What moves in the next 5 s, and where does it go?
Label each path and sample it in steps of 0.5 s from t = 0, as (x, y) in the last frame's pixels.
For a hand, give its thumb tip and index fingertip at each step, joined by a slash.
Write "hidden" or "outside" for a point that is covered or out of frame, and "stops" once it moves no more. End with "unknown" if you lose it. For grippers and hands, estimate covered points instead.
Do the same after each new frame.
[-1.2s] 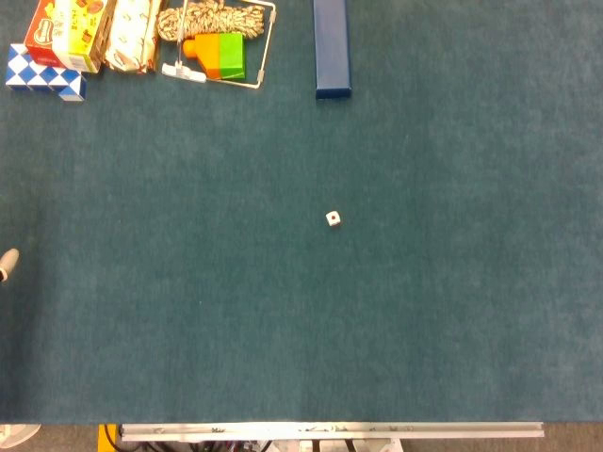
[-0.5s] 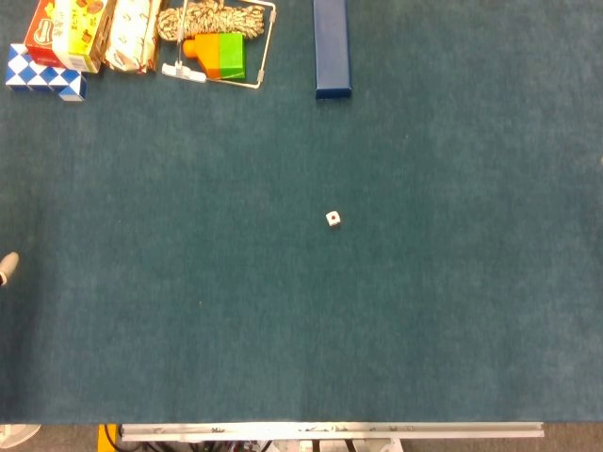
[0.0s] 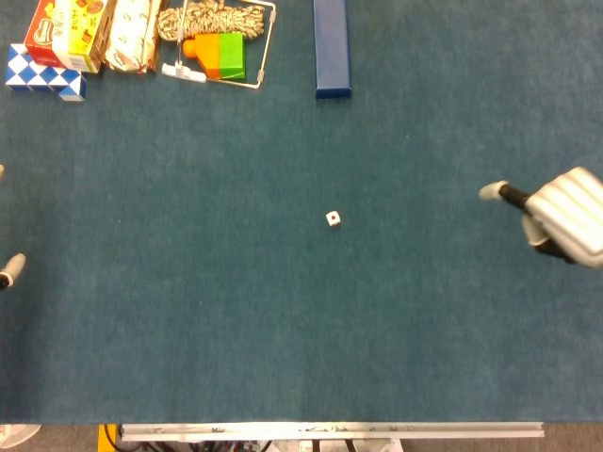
small white die: (333, 218) (333, 218) (333, 218) (333, 218) (331, 218) (325, 210) (318, 200) (318, 196) (318, 187) (323, 185) (324, 185)
left robot hand: (21, 256)/(1, 169) (19, 259)/(0, 172) (15, 259)/(0, 173) (7, 260)/(0, 174) outside outside outside outside outside outside outside
right robot hand: (529, 217)/(481, 194) (463, 228)/(420, 212) (413, 234)/(375, 224) (388, 237)/(355, 230) (374, 233)/(343, 226) (360, 223)/(329, 215) (351, 214)/(320, 205) (348, 213)/(318, 205) (345, 201)/(316, 192) (358, 179)/(327, 167) (452, 150)/(416, 114)

